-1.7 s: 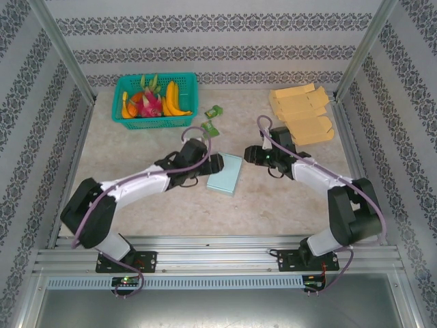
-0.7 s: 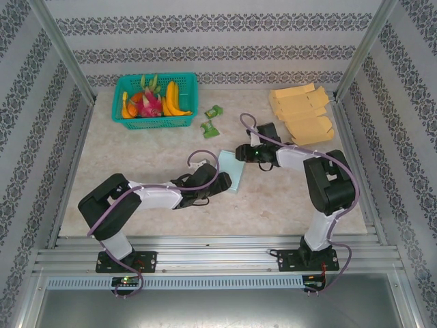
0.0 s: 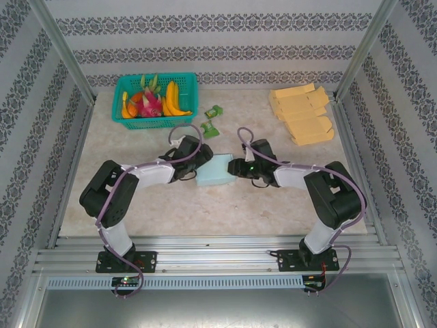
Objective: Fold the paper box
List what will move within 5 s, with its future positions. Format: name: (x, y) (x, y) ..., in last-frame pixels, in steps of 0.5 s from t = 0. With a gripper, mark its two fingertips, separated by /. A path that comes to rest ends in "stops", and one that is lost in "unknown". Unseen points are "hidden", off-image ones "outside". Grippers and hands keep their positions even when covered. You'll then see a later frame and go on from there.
light blue paper box: (216, 169) (204, 166) (192, 162) (185, 159) stops
orange cardboard box blank: (302, 114) (302, 114) (302, 114) (302, 114) (300, 115) (294, 120) (287, 124) (281, 133) (273, 159) (266, 184) (258, 179)
robot's left gripper: (193, 163)/(208, 153) (172, 151)/(186, 140) (161, 143)/(176, 133) (148, 139)/(166, 129) (144, 189)/(160, 182) (148, 197)/(164, 190) (149, 197)/(164, 190) (158, 198)/(173, 192) (167, 196)/(185, 192) (213, 178)/(234, 177) (226, 181)/(239, 180)
robot's right gripper: (229, 168)/(235, 169) (205, 159)/(212, 160) (201, 155)/(208, 157) (242, 125)/(251, 126) (283, 117)/(292, 115) (288, 129)/(296, 125) (294, 129)/(294, 129) (265, 157)/(265, 157) (248, 190)/(260, 187) (265, 181)/(277, 181) (263, 181)/(276, 181)

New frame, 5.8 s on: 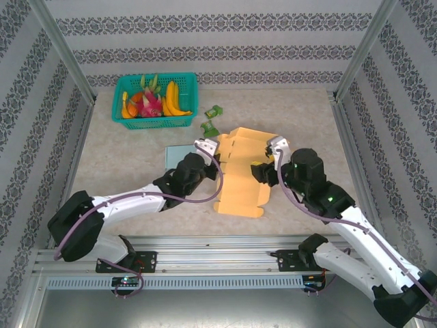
robot's left gripper: (217, 151)/(217, 151) (209, 148)/(209, 149) (209, 149)/(210, 149) (210, 150)/(211, 151) (211, 150)/(211, 151) (211, 150)/(211, 150) (196, 150)/(205, 153) (225, 155)/(229, 156) (219, 149)/(224, 149) (214, 146)/(219, 145) (232, 150)/(237, 150)
robot's right gripper: (252, 163)/(265, 155) (261, 148)/(266, 132) (268, 149)/(270, 136) (266, 143)/(267, 130) (267, 142)/(268, 137) (267, 141)/(267, 141) (267, 140)/(267, 140) (267, 144)/(267, 144) (267, 149)/(267, 149) stops

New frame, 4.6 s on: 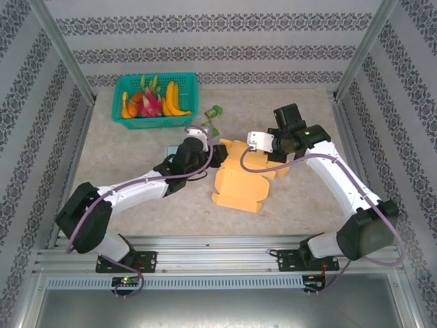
orange cardboard box blank: (246, 175) (247, 175) (249, 176) (248, 175) (248, 178) (249, 184) (250, 190) (251, 197) (254, 199) (253, 198) (243, 194)
robot's left gripper: (222, 148)/(226, 148) (232, 151)/(236, 151) (234, 171)/(238, 172) (208, 163)/(213, 163) (215, 165)/(221, 165) (209, 171)/(217, 171) (196, 175)/(204, 178) (200, 182)/(208, 185) (209, 181)/(217, 186) (215, 186)/(223, 189) (204, 179)/(214, 182)
robot's right gripper: (266, 149)/(266, 149) (265, 148)/(265, 148) (265, 150)/(265, 150) (265, 150)/(265, 150) (264, 150)/(264, 150) (264, 155)/(264, 155) (256, 158)/(256, 158) (253, 165)/(253, 165) (254, 165)/(254, 165) (253, 164)/(253, 164) (243, 161)/(243, 161)

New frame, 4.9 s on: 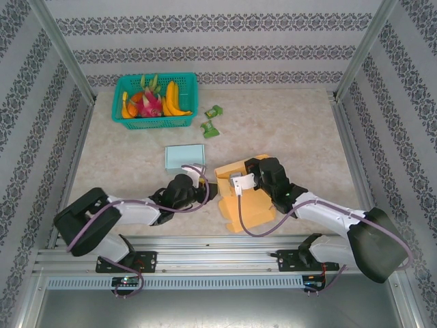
orange cardboard box blank: (246, 193) (231, 195) (231, 195) (231, 195) (232, 195) (232, 195) (230, 195) (226, 194) stops
robot's left gripper: (208, 182)/(217, 185) (190, 182)/(201, 186) (190, 186)/(201, 192) (193, 189)/(205, 194) (201, 186)/(213, 191) (198, 177)/(211, 181) (195, 179)/(207, 182) (191, 179)/(196, 179) (189, 179)/(200, 179) (190, 185)/(203, 187) (194, 182)/(203, 184)
robot's right gripper: (246, 163)/(246, 163) (234, 166)/(234, 166) (233, 169)/(233, 169) (234, 169)/(234, 169) (234, 169)/(234, 169) (234, 169)/(234, 169) (234, 169)/(234, 169) (231, 170)/(231, 170) stops

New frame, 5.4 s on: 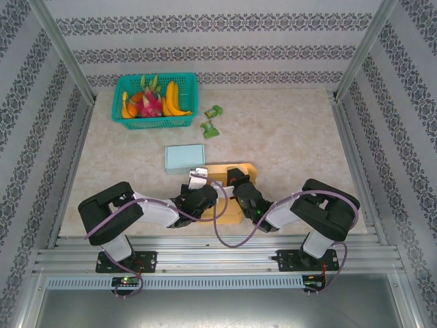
orange cardboard box blank: (226, 193) (223, 193) (220, 190) (218, 198) (215, 201) (213, 201) (213, 199) (214, 197) (215, 197) (216, 196) (218, 195)
robot's right gripper: (229, 169)/(229, 169) (227, 170)/(228, 169) (231, 178)/(237, 167) (241, 171)/(252, 165) (230, 171)/(242, 170) (227, 175)/(239, 174) (228, 173)/(239, 172) (224, 175)/(236, 173) (221, 176)/(234, 174) (216, 176)/(227, 175) (232, 181)/(244, 179)

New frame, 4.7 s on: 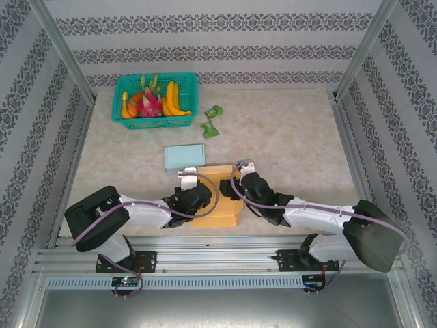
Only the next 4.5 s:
orange cardboard box blank: (216, 196) (219, 194) (218, 195) (218, 196) (218, 196) (220, 195) (215, 196) (214, 198) (211, 199) (204, 196)
robot's right gripper: (222, 181)/(234, 179) (238, 180)/(251, 179) (232, 182)/(244, 180) (223, 185)/(234, 182) (221, 184)/(232, 180) (240, 183)/(253, 179) (258, 182)/(272, 180) (239, 190)/(249, 184) (234, 194)/(243, 187) (237, 191)/(248, 183)

